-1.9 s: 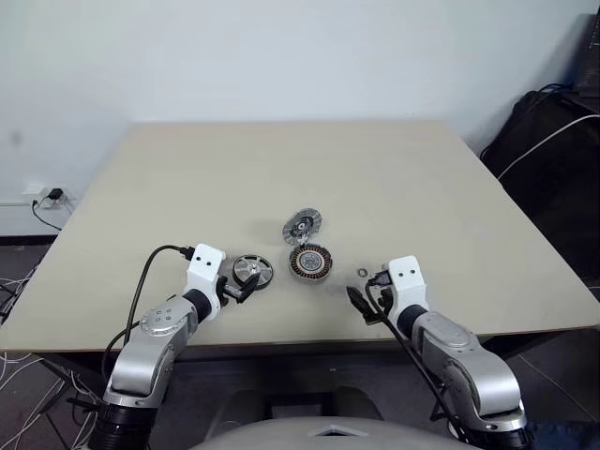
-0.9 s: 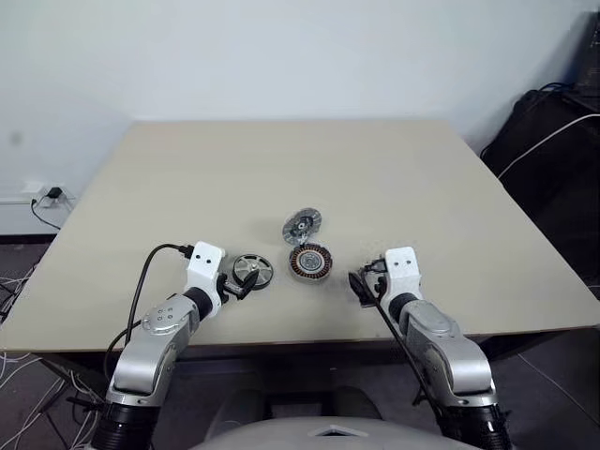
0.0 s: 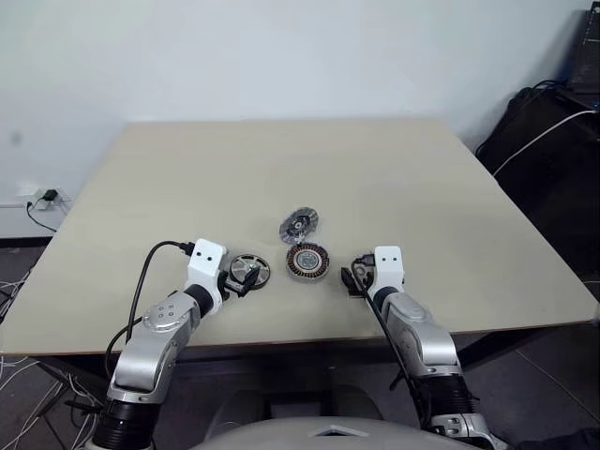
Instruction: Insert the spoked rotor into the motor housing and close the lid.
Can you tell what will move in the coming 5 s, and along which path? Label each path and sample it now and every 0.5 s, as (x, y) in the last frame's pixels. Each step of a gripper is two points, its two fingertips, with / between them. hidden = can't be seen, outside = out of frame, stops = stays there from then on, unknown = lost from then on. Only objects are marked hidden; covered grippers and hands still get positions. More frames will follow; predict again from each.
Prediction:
right gripper: (342, 268)/(369, 271) (356, 271)/(362, 271) (325, 249)/(332, 249) (307, 256)/(314, 256) (344, 255)/(370, 259) (342, 256)/(361, 259) (340, 258)/(351, 259) (327, 257)/(333, 257) (306, 254)/(312, 253) (302, 257)/(308, 256) (301, 258)/(307, 257)

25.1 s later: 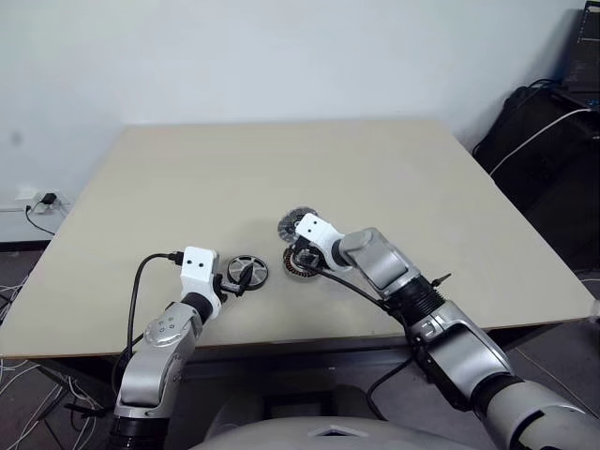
right gripper: (299, 258)/(304, 254) (299, 257)/(304, 253) (299, 256)/(304, 252) (299, 256)/(304, 252) (300, 256)/(305, 252) (299, 257)/(304, 253) (298, 264)/(304, 252) (301, 266)/(304, 244) stops

